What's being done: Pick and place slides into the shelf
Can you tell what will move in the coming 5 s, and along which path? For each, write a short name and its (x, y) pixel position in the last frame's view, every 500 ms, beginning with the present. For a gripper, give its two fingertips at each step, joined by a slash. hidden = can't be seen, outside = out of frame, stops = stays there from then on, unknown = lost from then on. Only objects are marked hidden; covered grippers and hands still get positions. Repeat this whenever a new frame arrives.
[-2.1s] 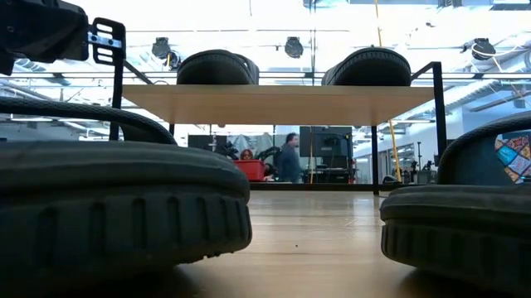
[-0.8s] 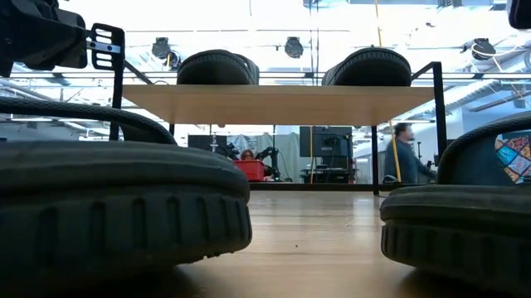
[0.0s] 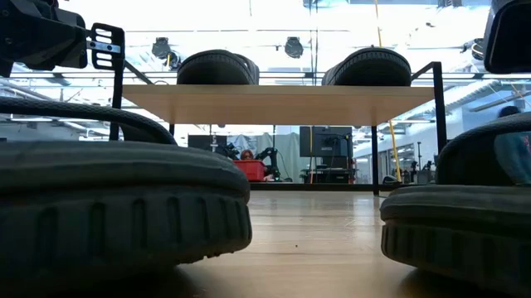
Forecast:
black slide sandal: (473, 211) (476, 137) (479, 103) (481, 103) (483, 156) (477, 166) (452, 160) (440, 192) stops
robot's left gripper: (80, 35)/(74, 34) (80, 35)/(74, 34) (86, 40)/(80, 39) (86, 46)/(80, 45) (90, 49)/(84, 48) (90, 49)/(83, 48) (96, 27)/(90, 26) (112, 12)/(107, 10) outside outside outside
robot's right gripper: outside outside outside outside outside outside outside/(477, 86) outside/(478, 23) outside/(418, 4) outside outside

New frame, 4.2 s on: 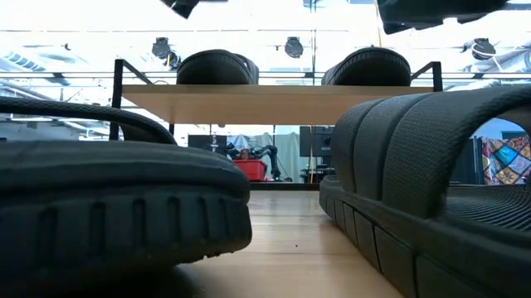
black slide sandal: (440, 192) (440, 192) (440, 192) (440, 192) (440, 192) (438, 194) (433, 201) (436, 177) (415, 114) (397, 164) (386, 175)
robot's left gripper: outside (363, 8)/(363, 8) outside outside outside (481, 62)/outside (458, 100)/outside (471, 93)/(473, 95) (413, 59)/(413, 59) (397, 128)/(397, 128) (386, 147)/(386, 147)
robot's right gripper: (395, 15)/(390, 17) outside outside outside outside outside outside outside outside stops

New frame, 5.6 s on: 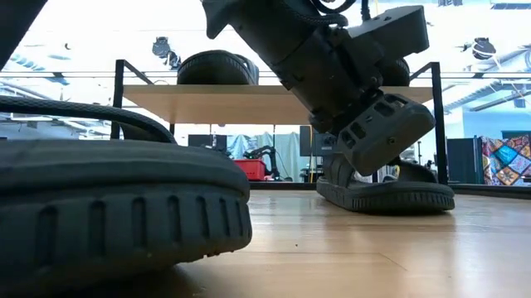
robot's left gripper: (391, 155)/(394, 158) (413, 132)/(424, 146) (431, 168)/(432, 169) (385, 187)/(385, 187) (426, 139)/(426, 139) outside outside (178, 18)/(178, 18) (175, 36)/(175, 36) (171, 44)/(171, 44) (103, 79)/(103, 79)
robot's right gripper: outside outside outside outside outside outside outside outside outside (261, 3)/(230, 13) outside/(231, 10)

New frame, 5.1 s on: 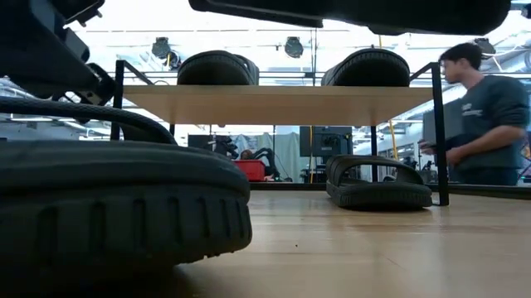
black slide sandal: (112, 195) (112, 195) (112, 195) (113, 197) (114, 197) (178, 121) (247, 75) (280, 66) (304, 44) (305, 36) (276, 39)
robot's left gripper: (89, 79)/(89, 79) (86, 129)/(68, 123) (64, 108)/outside (38, 119)/outside (25, 123)/outside (73, 41)/(69, 36) (231, 30)/(231, 30) (263, 11)/(263, 11) outside outside outside
robot's right gripper: outside/(231, 9) outside (352, 5)/(352, 5) (358, 27)/(358, 27) (358, 24)/(358, 24) (360, 22)/(360, 22) (373, 1)/outside outside (373, 16)/outside (352, 11)/outside outside

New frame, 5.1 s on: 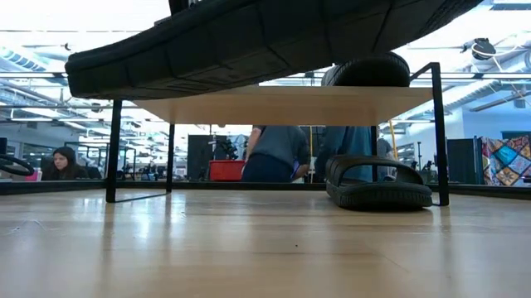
black slide sandal: (270, 40) (357, 98) (373, 83) (337, 102) (300, 122) (278, 157) (286, 174) (275, 184) stops
robot's right gripper: outside (424, 20)/(424, 20) (435, 21)/(434, 21) (421, 22)/(421, 22) (325, 93)/(325, 93) (308, 129)/(308, 129) (315, 166)/(315, 164) (322, 182)/(317, 168) (356, 125)/(355, 124) (385, 163)/(385, 163) (371, 183)/(371, 183)

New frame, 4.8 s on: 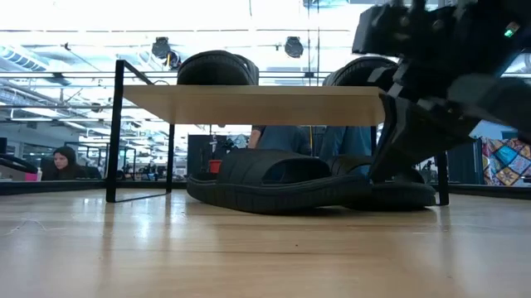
robot's left gripper: outside outside outside outside outside (240, 18)/(240, 18) (280, 92)/(280, 92) (264, 48)/(264, 48) (278, 108)/(280, 110) (267, 114)/(268, 138) (255, 119)/(259, 145)
robot's right gripper: (380, 173)/(380, 172) (347, 175)/(347, 175) (347, 165)/(347, 165) (374, 61)/(374, 61) outside outside outside outside outside outside outside

